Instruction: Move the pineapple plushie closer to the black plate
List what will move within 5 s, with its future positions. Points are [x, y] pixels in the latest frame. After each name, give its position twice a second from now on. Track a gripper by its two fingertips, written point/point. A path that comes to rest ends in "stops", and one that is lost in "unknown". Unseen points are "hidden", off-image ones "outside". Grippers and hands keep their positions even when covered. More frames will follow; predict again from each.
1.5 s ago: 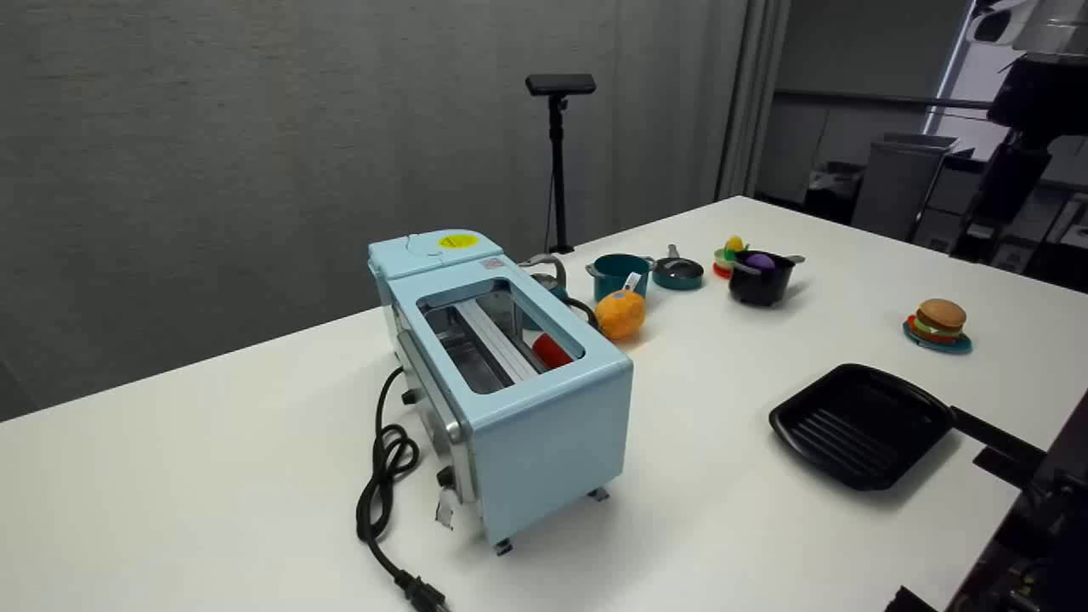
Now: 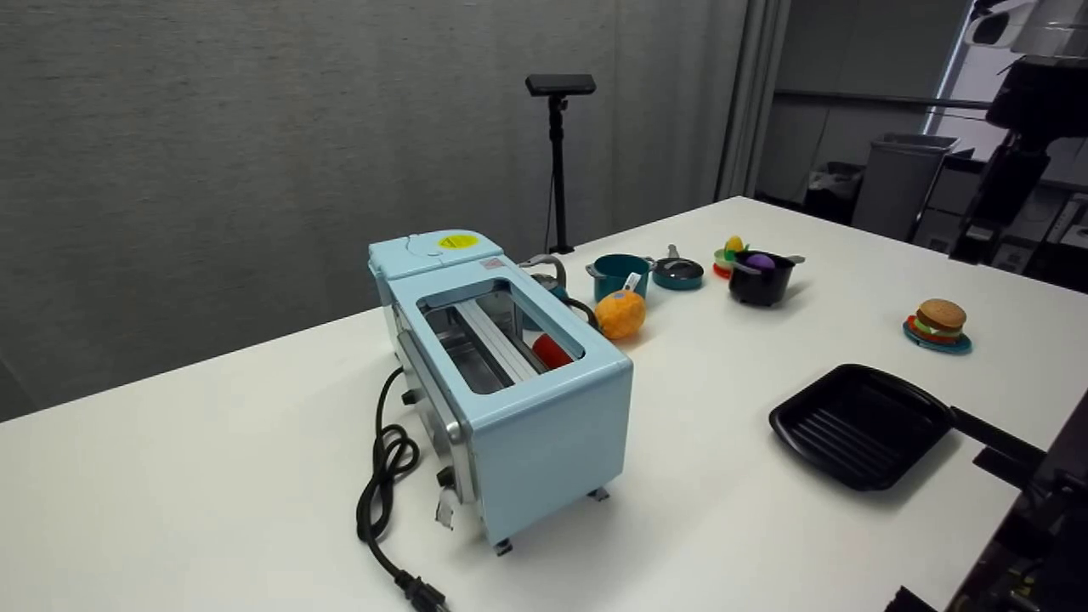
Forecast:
gripper: [971, 229]/[963, 257] [962, 231]/[953, 259] [912, 234]/[901, 263] [840, 236]/[823, 264] [765, 244]/[740, 269] [711, 243]/[680, 263] [670, 252]/[637, 271] [652, 279]/[620, 302] [644, 289]/[613, 313] [641, 295]/[613, 317] [631, 299]/[620, 308]

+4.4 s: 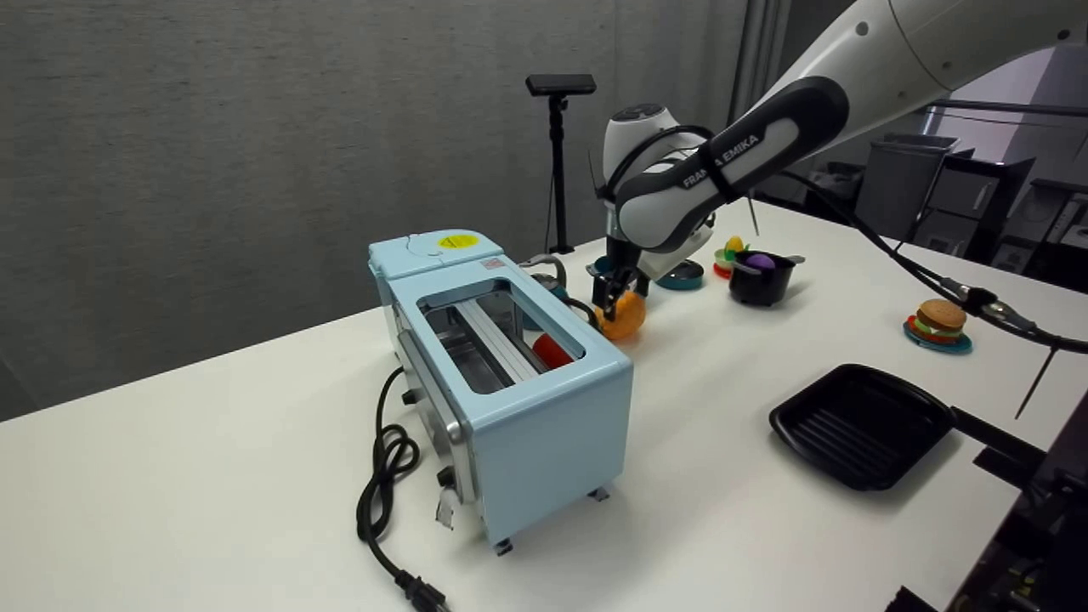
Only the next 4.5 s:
pineapple plushie: [619, 316] [617, 316] [622, 304] [632, 279] [661, 250] [696, 234] [721, 238] [714, 262] [688, 282] [684, 300]
gripper: [642, 293]/[611, 317] [632, 299]/[618, 311] [634, 292]/[630, 295] [646, 267]/[642, 269] [678, 236]/[672, 238] [715, 221]/[707, 222] [738, 228]/[730, 228] [735, 251]/[726, 250] [708, 275]/[700, 273] [710, 294]/[689, 288]

